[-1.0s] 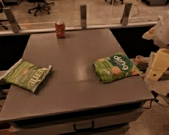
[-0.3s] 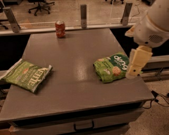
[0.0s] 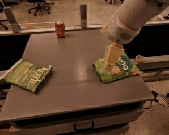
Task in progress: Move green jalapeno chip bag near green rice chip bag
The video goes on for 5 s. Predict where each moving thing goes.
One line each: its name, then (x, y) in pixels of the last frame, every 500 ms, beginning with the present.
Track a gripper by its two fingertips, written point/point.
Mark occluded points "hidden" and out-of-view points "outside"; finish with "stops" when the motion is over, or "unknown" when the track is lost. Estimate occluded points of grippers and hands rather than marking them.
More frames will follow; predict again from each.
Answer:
green jalapeno chip bag: (26, 75) (26, 75) (26, 75) (26, 75) (26, 75) (26, 75) (26, 75) (25, 77) (24, 78) (31, 64) (39, 51)
robot gripper with yellow fingers: (106, 72)/(102, 31) (81, 68)/(76, 27) (79, 67)/(75, 28) (63, 70)/(62, 35) (47, 73)/(50, 41) (41, 78)/(45, 49) (35, 82)/(40, 56) (31, 82)/(35, 64) (28, 83)/(30, 71) (35, 67)/(36, 59) (42, 52)/(43, 48)

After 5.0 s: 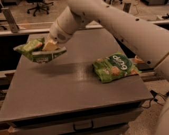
green jalapeno chip bag: (39, 51) (43, 47) (56, 45) (71, 40) (86, 36) (98, 35) (101, 42) (101, 48) (100, 53) stops
green Dang rice chip bag: (116, 68) (116, 68) (116, 68) (116, 68) (116, 68) (116, 68) (116, 68) (117, 69) (119, 73) stops
robot gripper with yellow fingers: (42, 52)/(43, 48) (46, 48)/(47, 44) (58, 46)/(58, 41) (73, 41)/(73, 36) (88, 37)/(88, 32) (101, 35)/(100, 30) (103, 42)/(103, 37) (104, 49)/(104, 41) (105, 57)/(105, 36) (109, 54)/(109, 30) (118, 44)/(121, 17)

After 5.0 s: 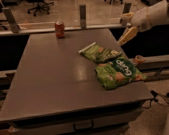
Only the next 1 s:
robot gripper with yellow fingers: (118, 44)/(121, 17) (130, 32)/(137, 0) (130, 29)/(139, 0)

